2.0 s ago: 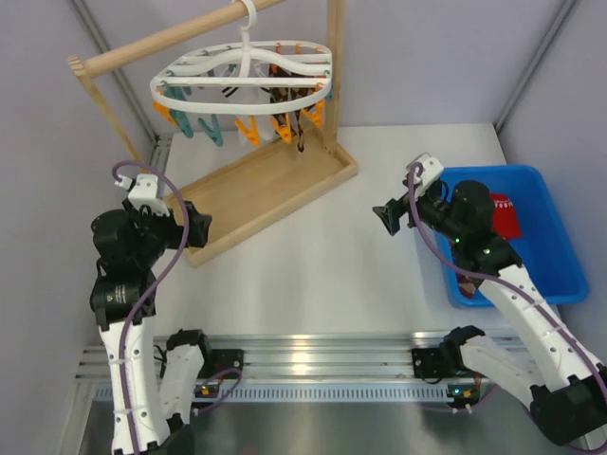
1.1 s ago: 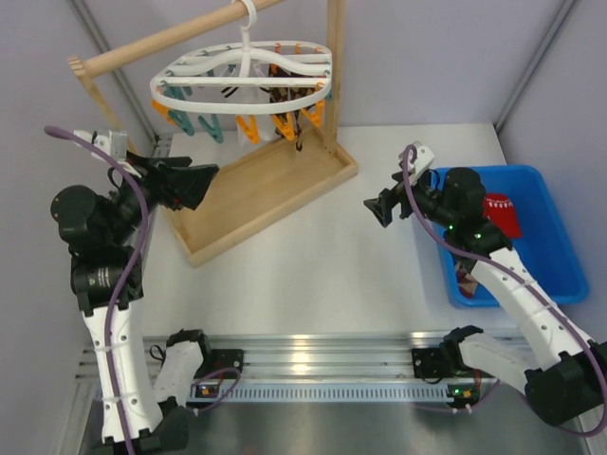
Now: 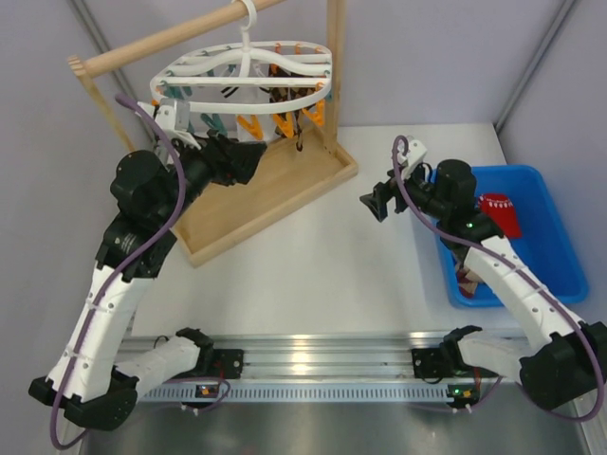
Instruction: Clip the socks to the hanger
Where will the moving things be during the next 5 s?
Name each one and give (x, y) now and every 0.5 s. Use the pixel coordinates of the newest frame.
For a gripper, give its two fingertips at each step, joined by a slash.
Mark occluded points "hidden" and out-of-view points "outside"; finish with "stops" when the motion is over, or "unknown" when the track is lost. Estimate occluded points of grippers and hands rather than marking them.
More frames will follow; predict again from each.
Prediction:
red patterned sock: (498, 217) (498, 217) (498, 217) (498, 217) (498, 217) (498, 217) (498, 217) (498, 217) (499, 215) (500, 210) (514, 209)
robot's left gripper: (237, 140)/(263, 143) (237, 121)/(263, 120) (243, 111)/(259, 110) (253, 112)/(256, 112) (256, 116)/(260, 116) (263, 120)/(266, 121) (265, 121)/(268, 121) stops
robot's right gripper: (362, 195)/(388, 172) (361, 192)/(386, 168) (344, 189)/(367, 162) (297, 172)/(315, 141) (297, 167)/(313, 139) (470, 195)/(495, 180) (504, 227)/(516, 218) (503, 234)/(509, 229) (502, 236)/(503, 236) (521, 204)/(521, 204) (553, 197)/(554, 197)

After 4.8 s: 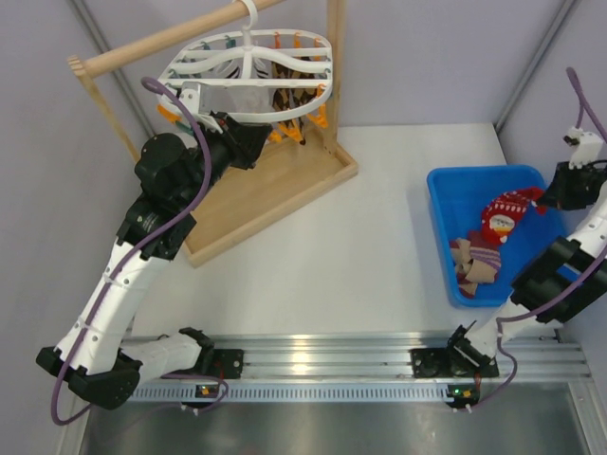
red patterned sock: (506, 209) (530, 209) (472, 210) (471, 209) (470, 208) (472, 208) (472, 207) (456, 166) (383, 169) (313, 188) (296, 183)
red patterned sock: (501, 219) (517, 226) (511, 230) stops
robot's right gripper: (539, 202)/(539, 202) (546, 185)/(547, 185) (465, 199)/(466, 200) (461, 181)/(475, 180) (470, 212)/(476, 193) (460, 213)/(460, 198) (462, 201)/(462, 201) (478, 140)/(478, 140) (366, 148)/(366, 148) (303, 167)/(303, 167) (287, 157)/(287, 157)

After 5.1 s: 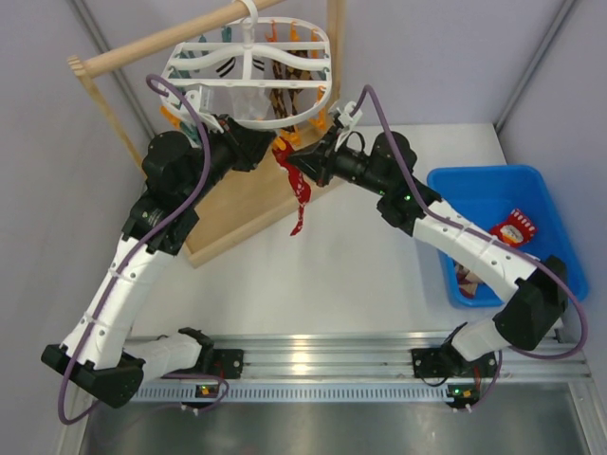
red patterned sock: (295, 181) (296, 178) (295, 179) (292, 181) (292, 178) (294, 169) (296, 166) (297, 170) (289, 173) (283, 175) (282, 173)
robot's left gripper: (268, 132)/(271, 132) (267, 132)/(270, 132) (266, 132)/(269, 132) (264, 134)/(267, 134) (264, 134)/(267, 134) (245, 132)/(257, 130) (210, 140)/(220, 138) (218, 136)/(228, 135) (227, 128)/(229, 127) stops
robot's right gripper: (286, 156)/(286, 156) (287, 155)/(287, 155) (287, 155)/(287, 155) (284, 157)/(284, 157) (281, 150)/(281, 149) (284, 145)/(284, 145) (289, 143)/(289, 143) (288, 147)/(288, 146) (288, 149)/(288, 148) (280, 160)/(285, 151) (251, 170)/(255, 157)

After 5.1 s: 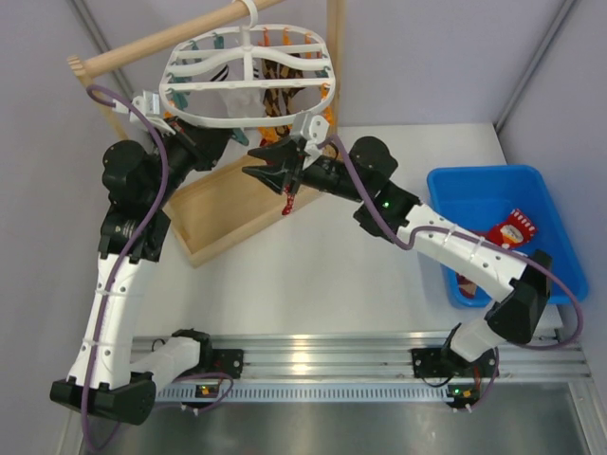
red patterned sock: (282, 173) (284, 158) (288, 164) (294, 172) (292, 167) (290, 169) (279, 170) (271, 173) (274, 169) (266, 178) (279, 164)
robot's left gripper: (230, 129)/(230, 129) (232, 130)/(232, 130) (233, 131)/(234, 131) (227, 136)/(240, 135) (230, 130)/(247, 126) (235, 125)/(244, 124) (234, 122)/(235, 122) (235, 120)/(236, 120) (237, 122)/(238, 122) stops
robot's right gripper: (242, 167)/(246, 154) (245, 151)/(254, 137) (239, 144)/(242, 138) (242, 138)/(243, 135) (242, 139)/(243, 136) (241, 140)/(243, 137) (240, 159)/(255, 135) (328, 177)/(345, 144) (480, 184)/(504, 182) (504, 227)/(514, 227) (506, 237)/(517, 236)

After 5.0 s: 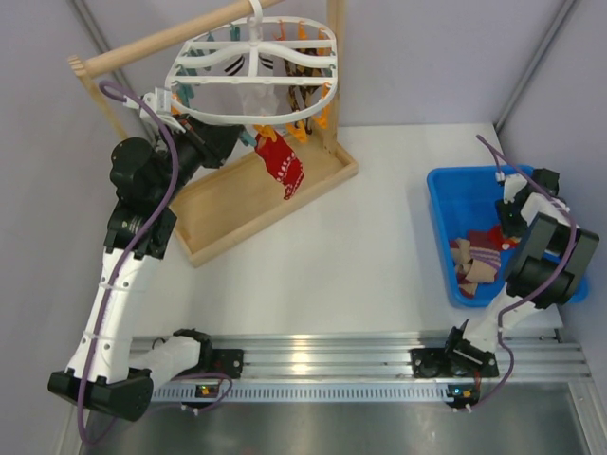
red patterned sock: (280, 163) (265, 178) (277, 166) (267, 176) (277, 165) (276, 169) (292, 156) (306, 147) (312, 159) (305, 162) (306, 160)
red patterned sock: (511, 230) (510, 230) (505, 220) (481, 172) (373, 174) (290, 204) (278, 193) (283, 165) (278, 164) stops
robot's left gripper: (238, 126)/(239, 126) (238, 126)/(239, 126) (238, 126)/(239, 126) (237, 124)/(238, 124) (238, 121)/(240, 121) (249, 122)/(250, 122) (253, 121)/(254, 121) (249, 121)/(251, 121) stops
robot's right gripper: (506, 237)/(517, 235) (508, 237)/(509, 237) (506, 217)/(506, 217) (498, 148)/(498, 148) (365, 164)/(365, 164) (284, 190)/(284, 190) (259, 177)/(259, 177) (285, 139)/(285, 139) (282, 137)/(282, 137) (280, 138)/(280, 138) (276, 128)/(276, 128)

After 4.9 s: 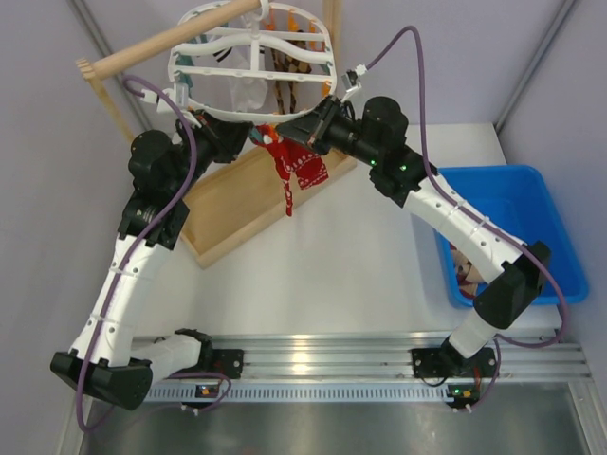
white round clip hanger: (252, 64) (263, 67) (272, 68) stops
red patterned sock: (306, 160) (306, 157) (324, 136) (323, 139) (320, 144) (313, 154) (318, 163) (315, 161) (321, 159) stops
red patterned sock: (279, 161) (279, 155) (293, 138) (293, 140) (291, 147) (280, 175) (286, 168) (289, 176) (284, 166) (281, 176) (287, 166)
robot's left gripper: (247, 123)/(248, 123) (235, 127)/(252, 127) (213, 126)/(228, 125) (228, 123)/(238, 121) (233, 115)/(238, 114) (239, 115)/(239, 115) (248, 117)/(248, 117) (247, 116)/(247, 116) (247, 116)/(247, 116) (239, 123)/(248, 122) (228, 132)/(245, 131)
robot's right gripper: (276, 127)/(276, 128) (282, 123)/(282, 123) (295, 107)/(295, 107) (296, 107)/(296, 107) (294, 117)/(295, 117) (297, 135)/(301, 137) (294, 139)/(297, 133) (258, 151)/(263, 142) (251, 147)/(257, 136) (252, 136)/(253, 133) (252, 135)/(254, 133)

